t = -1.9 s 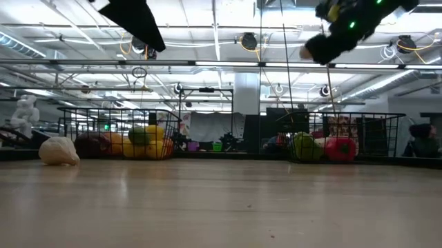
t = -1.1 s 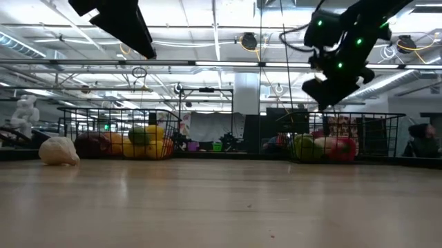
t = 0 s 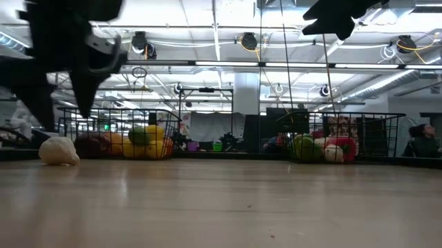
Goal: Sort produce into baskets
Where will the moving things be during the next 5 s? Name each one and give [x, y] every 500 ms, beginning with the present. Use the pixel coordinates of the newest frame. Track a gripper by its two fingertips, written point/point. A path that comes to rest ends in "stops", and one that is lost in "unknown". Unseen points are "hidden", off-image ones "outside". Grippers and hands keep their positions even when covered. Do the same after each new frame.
off-white garlic bulb: [58, 151] [58, 151] [58, 151] [55, 151] [51, 152] [48, 151] [46, 151] [46, 151] [46, 151] [46, 151] [64, 141]
robot's left gripper: [84, 117]/[50, 130] [85, 130]/[61, 137] [80, 149]/[50, 155] [76, 159]/[47, 165] [74, 162]/[54, 165] [71, 163]/[57, 165] [69, 163]/[59, 165] [68, 162]/[57, 164] [68, 162]/[57, 164] [68, 162]/[58, 164] [83, 153]/[73, 154]

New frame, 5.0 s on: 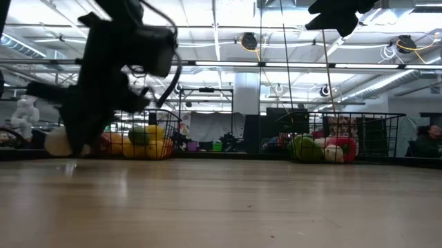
off-white garlic bulb: [64, 141] [197, 71] [272, 35] [293, 87] [290, 134] [289, 136] stops
robot's left gripper: [83, 153]/[73, 154] [208, 79]/[205, 80] [285, 3]/[289, 4] [297, 82]/[301, 84] [288, 78]/[297, 78] [255, 36]/[255, 35] [198, 32]/[198, 31] [156, 65]/[156, 64] [132, 54]/[132, 54] [116, 52]/[116, 52] [106, 53]/[106, 53]
robot's right gripper: [308, 13]/[305, 28] outside outside outside outside outside [330, 32]/[330, 32] [341, 74]/[341, 74] [351, 65]/[351, 65] [361, 57]/[361, 57] [373, 45]/[373, 45]

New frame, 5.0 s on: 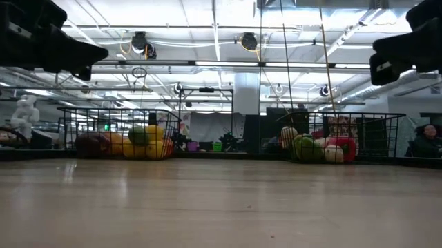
robot's right gripper: [373, 45]/[373, 45] [372, 41]/[372, 41] [369, 43]/[369, 43] [364, 50]/[364, 50] [367, 48]/[367, 48] [366, 51]/[366, 51] [360, 59]/[360, 59] [362, 40]/[362, 40] [368, 47]/[368, 47] [362, 52]/[362, 52] [350, 56]/[350, 56]

